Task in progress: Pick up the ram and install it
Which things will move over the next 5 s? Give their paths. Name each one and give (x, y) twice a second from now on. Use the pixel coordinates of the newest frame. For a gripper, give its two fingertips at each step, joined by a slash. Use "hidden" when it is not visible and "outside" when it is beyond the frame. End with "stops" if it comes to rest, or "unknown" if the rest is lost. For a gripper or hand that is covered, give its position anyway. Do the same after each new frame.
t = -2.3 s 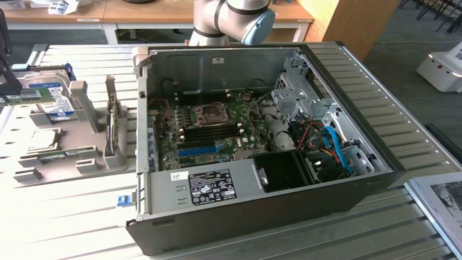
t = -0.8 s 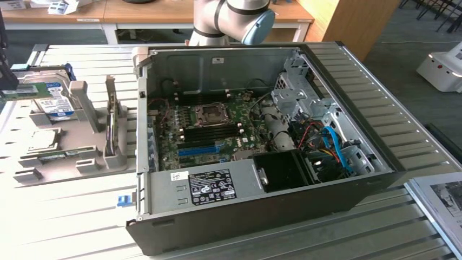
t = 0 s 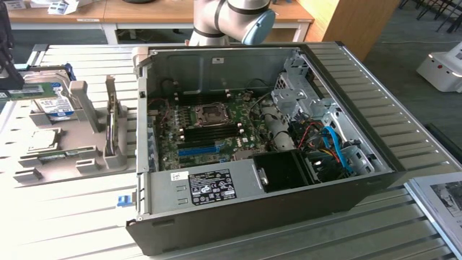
green RAM stick: (25, 92) (28, 92) (30, 92) (33, 91) (35, 91) (38, 91) (41, 91) (44, 91) (46, 90) (49, 90) (54, 90)
black robot gripper: (14, 90)/(15, 86) (19, 89)/(20, 86) (24, 89)/(25, 85) (29, 89)/(30, 85) (34, 89)/(36, 85) (40, 88)/(42, 84) (48, 87)/(49, 84) (54, 87)/(55, 84) (60, 87)/(61, 84) (66, 87)/(67, 83) (72, 86)/(73, 83)

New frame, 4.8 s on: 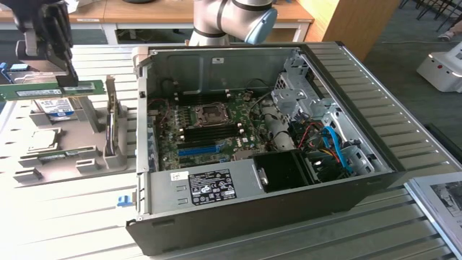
green RAM stick: (51, 90) (58, 90) (66, 89) (73, 89) (81, 88) (89, 87) (96, 87) (103, 87) (110, 86) (117, 86) (123, 85)
black robot gripper: (69, 87)/(71, 83) (77, 86)/(78, 83) (84, 86)/(85, 82) (92, 85)/(92, 82) (99, 85)/(100, 81) (107, 84)/(108, 81) (113, 84)/(114, 81) (120, 84)/(121, 80) (128, 83)/(128, 80) (134, 83)/(135, 79) (141, 83)/(141, 79)

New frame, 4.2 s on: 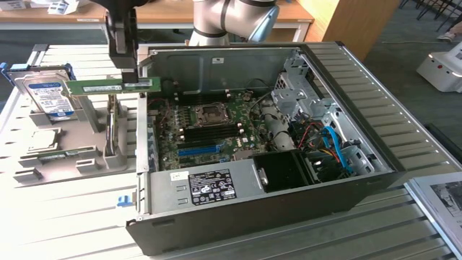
green RAM stick: (113, 86) (119, 86) (126, 85) (132, 85) (139, 85) (145, 84) (152, 84) (158, 84) (165, 83) (171, 83) (178, 82)
black robot gripper: (131, 83)/(131, 79) (137, 83)/(138, 79) (143, 82)/(144, 79) (150, 82)/(150, 78) (156, 82)/(156, 78) (163, 81)/(163, 78) (169, 81)/(169, 77) (175, 81)/(175, 77) (182, 80)/(182, 77) (188, 80)/(188, 76) (195, 79)/(195, 76)

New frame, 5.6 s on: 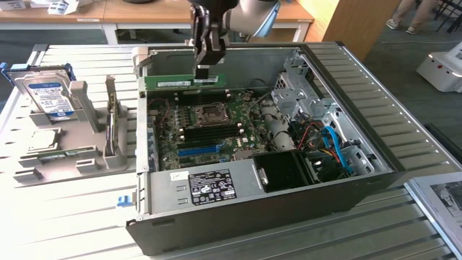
green RAM stick: (186, 82) (191, 82) (196, 82) (202, 81) (207, 81) (210, 81) stops
black robot gripper: (201, 79)/(201, 76) (207, 79)/(207, 75) (212, 79)/(212, 75) (218, 78)/(218, 75) (223, 78)/(223, 75) (227, 78)/(227, 74) stops

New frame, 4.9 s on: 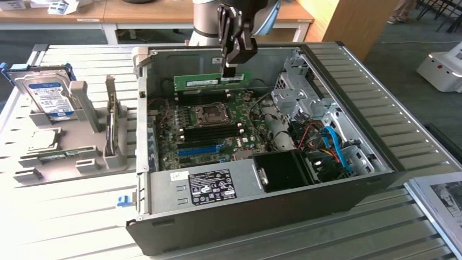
green RAM stick: (212, 82) (212, 81) (212, 80) (212, 79) (211, 77) (210, 75) (209, 72) (208, 70) stops
black robot gripper: (228, 78)/(228, 74) (228, 77)/(228, 74) (228, 77)/(228, 73) (227, 77)/(227, 73) (226, 74)/(226, 70) (225, 71)/(225, 68) (224, 69)/(224, 66) (223, 66)/(223, 63) stops

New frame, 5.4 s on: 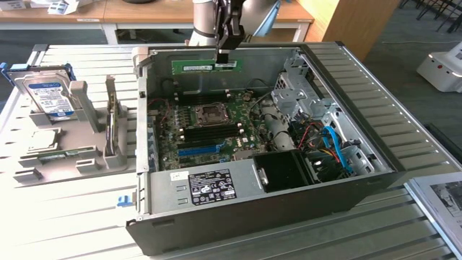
green RAM stick: (207, 67) (207, 69) (207, 71) (207, 73) (207, 75) (207, 76) stops
black robot gripper: (222, 64)/(222, 61) (222, 66)/(222, 63) (221, 68)/(221, 65) (221, 70)/(221, 67) (221, 72)/(221, 69) (220, 73)/(220, 70) (220, 74)/(220, 71) (221, 74)/(221, 71) stops

